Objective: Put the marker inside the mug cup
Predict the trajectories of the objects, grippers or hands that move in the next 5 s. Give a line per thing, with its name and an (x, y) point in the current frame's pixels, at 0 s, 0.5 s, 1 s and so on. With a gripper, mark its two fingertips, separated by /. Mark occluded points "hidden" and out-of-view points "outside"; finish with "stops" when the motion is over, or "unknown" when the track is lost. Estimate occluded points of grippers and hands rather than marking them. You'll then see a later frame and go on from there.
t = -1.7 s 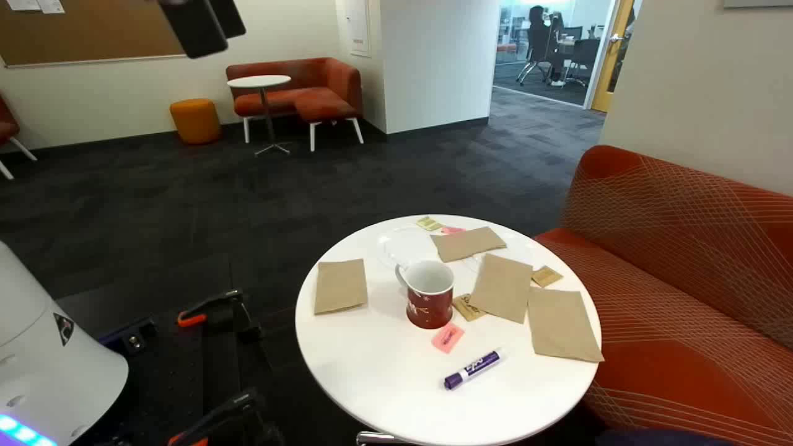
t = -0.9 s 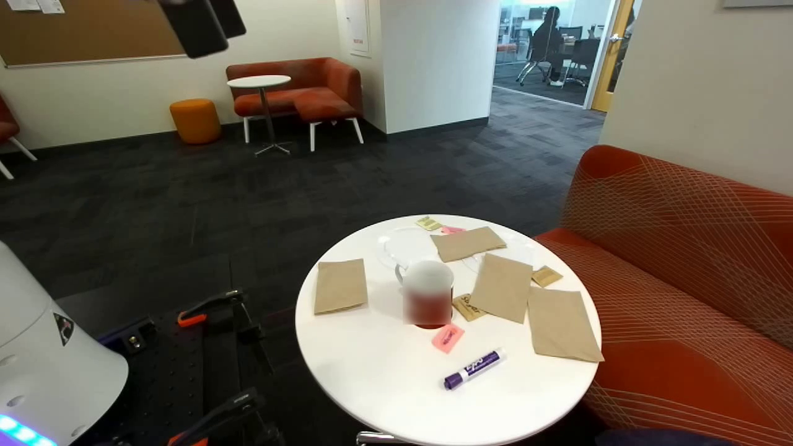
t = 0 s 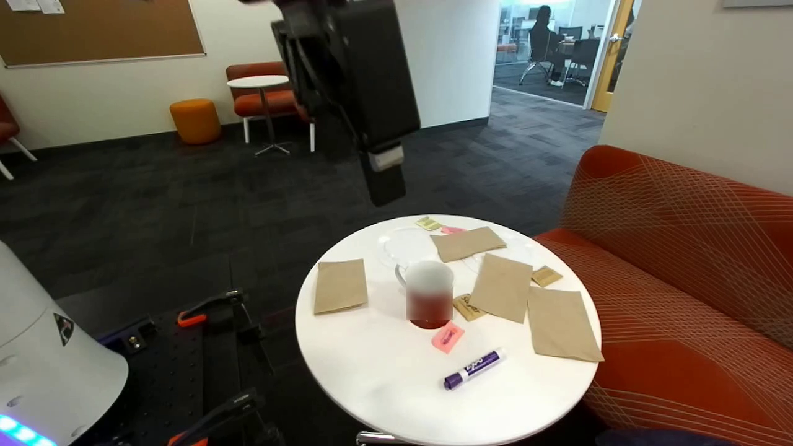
gripper: (393, 197)/(344, 161) (453, 249)/(397, 214) (456, 305)/(407, 263) (444, 336)/(403, 292) (447, 351)/(412, 308) (454, 358)/(418, 313) (471, 351)/(436, 310) (487, 368)/(451, 326) (491, 387)/(455, 342) (502, 402)/(466, 355) (511, 385)/(475, 345)

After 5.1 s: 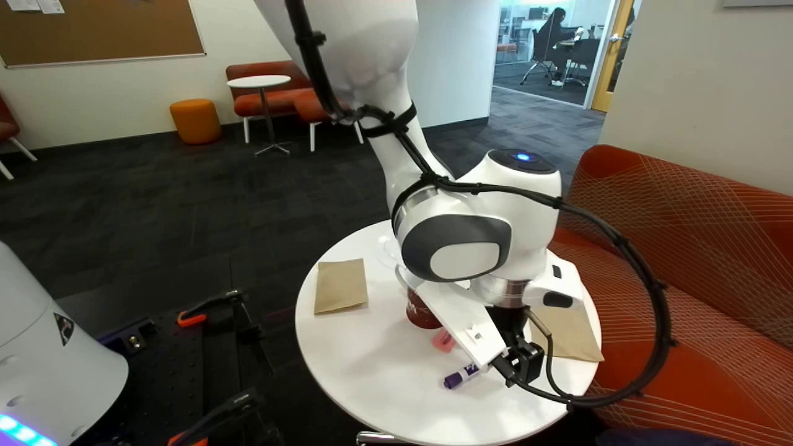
purple dry-erase marker: (475, 369) (475, 368) (487, 349) (496, 325) (493, 278) (483, 254) (475, 236) (471, 228) (465, 214) (456, 208) (440, 198)
gripper: (511, 382)/(476, 344) (500, 367)/(486, 353) (506, 363)/(497, 355) (526, 322)/(516, 314) (523, 273)/(512, 266) (513, 233)/(501, 227) (508, 232)/(496, 227) (497, 223)/(486, 218) (487, 202)/(475, 198) (471, 190)/(460, 188) (448, 182)/(436, 180)

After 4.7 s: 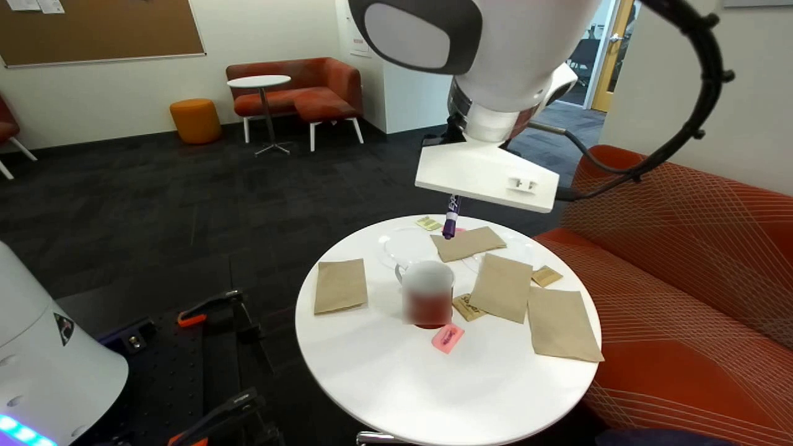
purple dry-erase marker: (454, 206) (434, 195) (414, 184) (409, 185) (406, 190) (408, 199) (416, 207) (418, 221) (418, 234) (421, 246) (423, 259)
gripper: (464, 188)/(452, 185) (439, 176)/(427, 175) (414, 159)/(403, 161) (410, 158)/(399, 160) (404, 171)/(394, 173) (408, 175)/(398, 178) (418, 185)/(409, 188) (419, 204)/(409, 206) (420, 217)/(411, 219) (423, 228)/(414, 230) (427, 240)/(418, 242)

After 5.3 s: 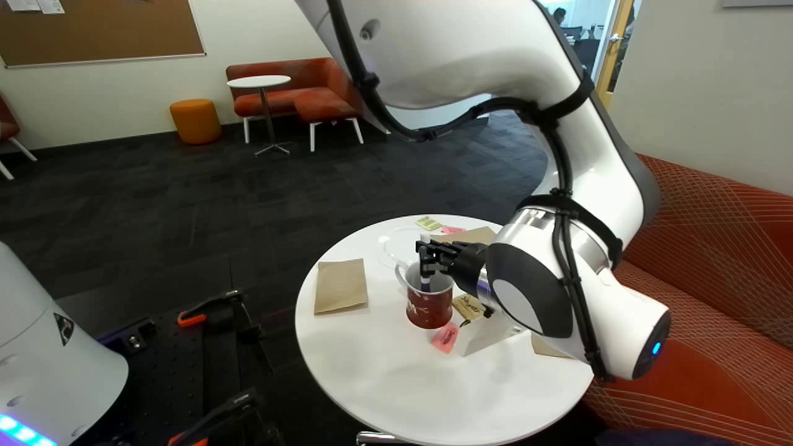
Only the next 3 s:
purple dry-erase marker: (425, 268) (425, 274) (424, 281) stops
gripper: (427, 247)/(418, 249) (438, 250)/(410, 256) (449, 253)/(409, 261) (452, 244)/(412, 253) (462, 207)/(420, 218) (450, 151)/(405, 164) (436, 98)/(387, 111)

